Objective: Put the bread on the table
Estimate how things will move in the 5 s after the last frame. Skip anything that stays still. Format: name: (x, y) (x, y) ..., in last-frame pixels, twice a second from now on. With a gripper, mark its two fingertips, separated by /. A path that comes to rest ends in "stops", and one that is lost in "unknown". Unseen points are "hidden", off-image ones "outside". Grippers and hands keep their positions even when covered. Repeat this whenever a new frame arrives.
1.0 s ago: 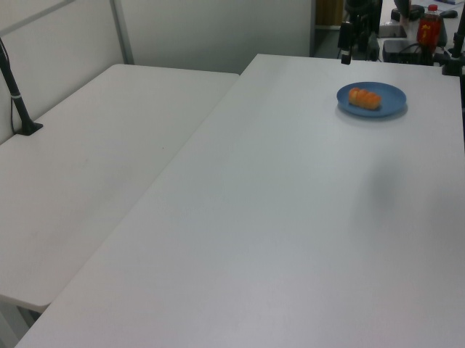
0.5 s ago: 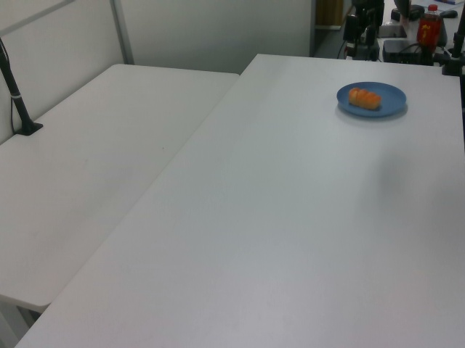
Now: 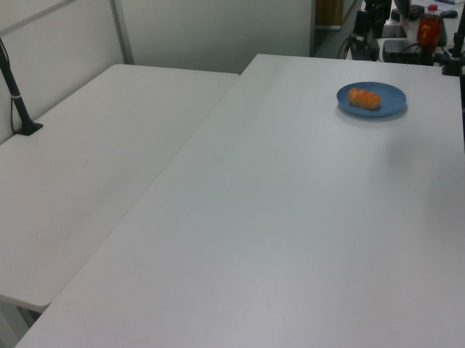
orange bread roll: (365, 99) (365, 99) (365, 99) (365, 99) (365, 99) (365, 99) (365, 98) (367, 91) (372, 75) (365, 63) (344, 62)
gripper: (376, 38)/(360, 49) (386, 42)/(370, 53) (381, 66)/(364, 76) (379, 76)/(362, 87) (374, 88)/(358, 99) (372, 93)/(358, 103) (368, 99)/(362, 103) (367, 95)/(363, 98) (373, 78)/(369, 81) (373, 62)/(369, 65) (348, 62)/(344, 65)

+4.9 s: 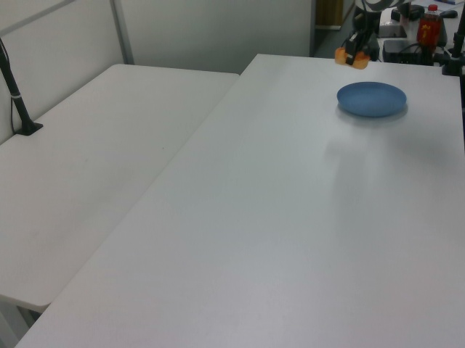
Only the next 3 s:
orange bread roll: (352, 58) (315, 76) (285, 124) (268, 149) (262, 158) stops
gripper: (354, 60)/(350, 64) (319, 70)/(314, 76) (287, 125)/(284, 131) (271, 151)/(267, 159) (265, 155)/(260, 166) (267, 149)/(259, 168) (267, 128)/(255, 145)

